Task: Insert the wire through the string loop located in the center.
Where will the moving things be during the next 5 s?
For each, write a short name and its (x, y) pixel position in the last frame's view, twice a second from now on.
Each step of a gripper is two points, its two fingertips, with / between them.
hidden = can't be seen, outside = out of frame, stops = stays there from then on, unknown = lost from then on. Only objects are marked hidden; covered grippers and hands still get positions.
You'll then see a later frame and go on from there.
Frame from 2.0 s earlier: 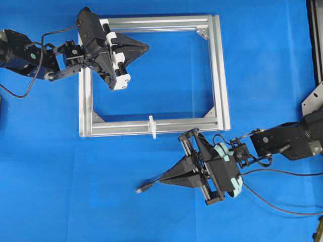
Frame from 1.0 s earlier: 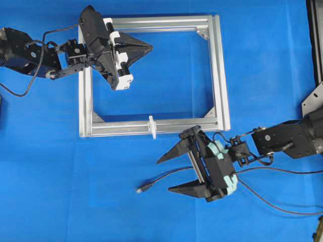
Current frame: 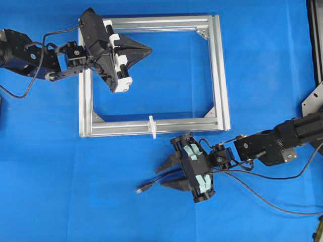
black wire with USB plug: (235, 180) (234, 179) (233, 177) (232, 175) (232, 175) (232, 175) (236, 173) (244, 167) (251, 162) (249, 148) (248, 138)
robot's left gripper: (150, 53)/(151, 55) (149, 54)/(150, 56) (149, 56)/(150, 58) (149, 57)/(149, 59) (149, 58)/(149, 60) (149, 59)/(149, 62) (149, 61)/(150, 63) (149, 62)/(150, 64) stops
robot's right gripper: (160, 183)/(157, 175) (158, 179)/(158, 178) (160, 176)/(160, 175) (160, 176)/(160, 176) (160, 177)/(160, 176) (161, 177)/(160, 176) (161, 177)/(160, 176) (171, 174)/(171, 173) (193, 166)/(193, 165) (190, 152)/(190, 151) (186, 126)/(186, 126)

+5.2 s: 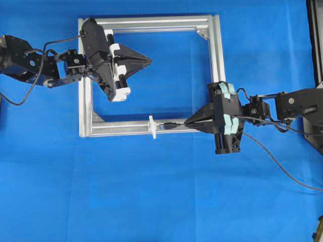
black wire with USB plug: (247, 136) (247, 135) (247, 135) (247, 135) (245, 135) (239, 136) (229, 142) (226, 145) stops
robot's left gripper: (149, 63)/(150, 65) (149, 64)/(150, 66) (149, 64)/(150, 66) (149, 64)/(150, 67) (149, 65)/(150, 67) (150, 66)/(150, 68) (150, 68)/(150, 70) (146, 81)/(146, 84) (145, 123)/(145, 125) (144, 130)/(144, 133) (143, 117)/(141, 150)
robot's right gripper: (186, 125)/(186, 124) (186, 124)/(186, 123) (185, 123)/(185, 123) (186, 124)/(186, 123) (185, 124)/(185, 123) (177, 125)/(177, 124) (155, 131)/(155, 130) stops

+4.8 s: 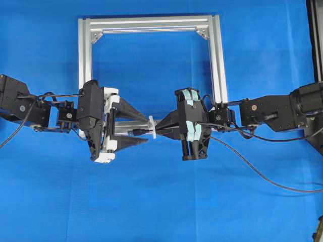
black wire with USB plug: (226, 145) (226, 145) (226, 145) (226, 145) (226, 145) (226, 145) (226, 145) (226, 145) (226, 145) (223, 148) (201, 155)
robot's left gripper: (145, 120)/(143, 143) (143, 118)/(141, 151) (142, 120)/(140, 151) (141, 121)/(140, 151) (141, 121)/(140, 151) (141, 121)/(140, 151) (141, 123)/(140, 149) (141, 131)/(141, 137) (141, 131)/(140, 136) (133, 130)/(132, 135) (93, 124)/(92, 129)
robot's right gripper: (154, 131)/(154, 130) (154, 131)/(154, 130) (154, 131)/(154, 130) (154, 131)/(154, 130) (154, 131)/(154, 130) (154, 131)/(154, 130) (154, 131)/(154, 130) (154, 131)/(154, 130) (154, 140)/(154, 121) (155, 148)/(154, 116) (162, 156)/(159, 123)

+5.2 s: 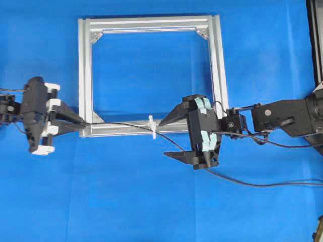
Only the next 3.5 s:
robot's left gripper: (80, 122)/(79, 127) (73, 123)/(73, 128) (75, 106)/(74, 136) (83, 103)/(81, 134) (83, 101)/(82, 132) stops
robot's right gripper: (163, 157)/(160, 123) (163, 157)/(160, 123) (163, 157)/(160, 124) (168, 154)/(165, 119) (173, 145)/(171, 109) (176, 141)/(173, 105) (176, 141)/(173, 105) unknown

